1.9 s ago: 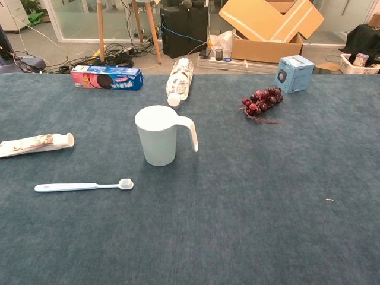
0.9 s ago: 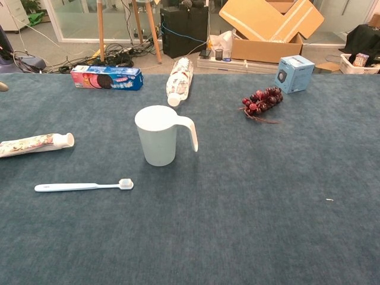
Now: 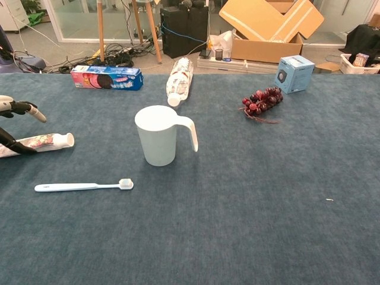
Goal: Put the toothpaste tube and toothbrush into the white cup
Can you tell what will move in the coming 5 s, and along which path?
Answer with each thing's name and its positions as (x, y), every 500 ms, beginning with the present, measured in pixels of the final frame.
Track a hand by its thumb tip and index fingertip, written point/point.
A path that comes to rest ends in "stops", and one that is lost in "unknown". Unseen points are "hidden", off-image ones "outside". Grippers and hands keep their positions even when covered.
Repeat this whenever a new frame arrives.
white toothpaste tube: (34, 144) (34, 144) (34, 143) (34, 137) (36, 116) (45, 72) (81, 43) (124, 55) (139, 69) (143, 88) (148, 110)
left robot hand: (36, 151)/(45, 121) (39, 152)/(44, 131) (43, 147)/(41, 134) (45, 140)/(37, 127) (46, 118)/(35, 102) (54, 77)/(39, 52) (89, 42)/(71, 16) (133, 55)/(116, 31) (149, 74)/(135, 52) (152, 92)/(138, 72) (155, 114)/(145, 92)

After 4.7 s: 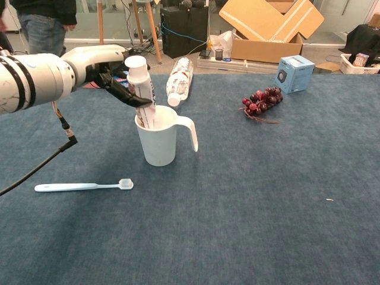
white toothpaste tube: (144, 99) (151, 117) (148, 113) stops
left robot hand: (152, 102)/(140, 82) (157, 121)/(149, 98) (153, 109)/(161, 82) (108, 112)/(121, 65) (60, 147)/(77, 110) (59, 180)/(67, 158) (68, 188)/(73, 169) (71, 192)/(74, 176) (73, 192)/(73, 180) (75, 190)/(71, 181) (75, 191)/(70, 183)

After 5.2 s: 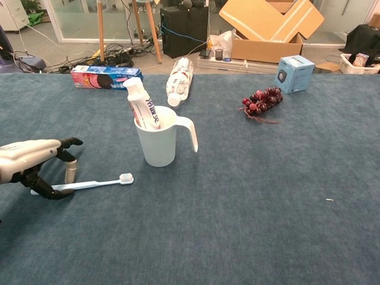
light blue toothbrush: (83, 185) (80, 184) (74, 170) (69, 138) (78, 104) (87, 95) (93, 96) (100, 98) (108, 101) (118, 104) (123, 109)
left robot hand: (74, 191)/(69, 183) (71, 191)/(65, 183) (63, 178)/(58, 169) (57, 145)/(52, 135) (65, 110)/(61, 99) (74, 98)/(69, 87) (80, 98)/(75, 86) (85, 98)/(81, 86) (92, 100)/(89, 88) (102, 102)/(100, 88) (107, 103)/(108, 91)

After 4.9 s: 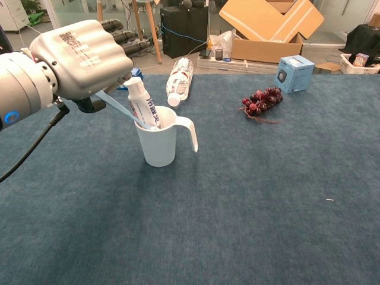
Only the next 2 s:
left robot hand: (106, 104)/(106, 91) (113, 102)/(116, 89) (121, 101)/(132, 86) (99, 85)/(115, 65) (29, 99)/(58, 35)

